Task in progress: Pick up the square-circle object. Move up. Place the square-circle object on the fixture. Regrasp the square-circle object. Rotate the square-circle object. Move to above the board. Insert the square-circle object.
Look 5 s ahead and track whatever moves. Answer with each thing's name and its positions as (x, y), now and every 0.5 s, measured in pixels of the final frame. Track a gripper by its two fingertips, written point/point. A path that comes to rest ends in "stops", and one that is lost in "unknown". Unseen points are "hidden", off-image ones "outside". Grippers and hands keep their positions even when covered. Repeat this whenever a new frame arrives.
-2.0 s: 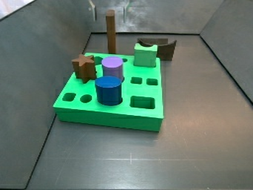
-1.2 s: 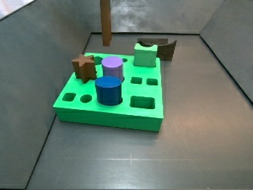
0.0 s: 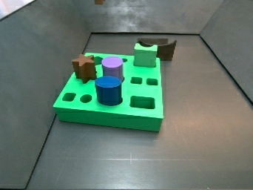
brown two-legged square-circle object: (99, 1) (103, 4) (108, 7) (116, 10) (108, 11) (95, 11) (94, 13) (95, 16) (84, 25) (68, 37) (66, 46)
gripper: outside outside outside outside outside outside outside outside (87, 11)/(91, 4) (62, 27)/(70, 18) (69, 51)/(76, 41)

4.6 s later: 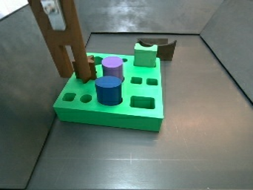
brown two-legged square-circle object: (65, 39) (66, 48) (67, 57) (71, 61) (67, 62) (63, 63) (60, 64) (61, 64) (66, 64) (66, 64) (64, 64)
gripper: (62, 30)/(70, 21) (69, 53)/(76, 43) (65, 55)/(73, 45) (71, 57)/(78, 47) (69, 58)/(76, 48) (62, 59)/(70, 49) (58, 59)/(67, 49) (59, 60)/(70, 50) (65, 59)/(76, 49) (67, 60)/(77, 50) (62, 60)/(73, 50)

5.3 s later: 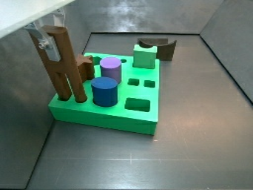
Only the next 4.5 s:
brown two-legged square-circle object: (60, 64) (65, 64) (70, 63) (70, 61) (70, 58) (70, 57) (69, 61) (67, 65) (66, 67) (67, 69)
green board with shaped holes: (110, 93) (110, 93) (111, 92) (111, 88) (110, 85) (111, 84) (108, 83) stops
blue cylinder peg: (105, 92) (105, 92) (105, 91) (105, 88) (106, 84) (106, 83) (105, 82) stops
purple cylinder peg: (111, 71) (111, 71) (111, 70) (110, 67) (110, 65) (110, 64) (108, 63) (107, 62) stops
brown star peg: (83, 69) (83, 69) (83, 68) (83, 65) (83, 63) (84, 62) (81, 62) (80, 62) (79, 63) (78, 64)
green arch block: (144, 57) (144, 57) (145, 57) (144, 54) (142, 52) (142, 51) (139, 50) (135, 49) stops
gripper: (56, 60)/(68, 50) (64, 60)/(77, 50) (71, 60)/(82, 51) (70, 56)/(80, 47) (73, 54)/(82, 46) (73, 52)/(81, 44) (74, 57)/(78, 49) (71, 63)/(75, 55) (69, 66)/(73, 57) (70, 70)/(74, 60)

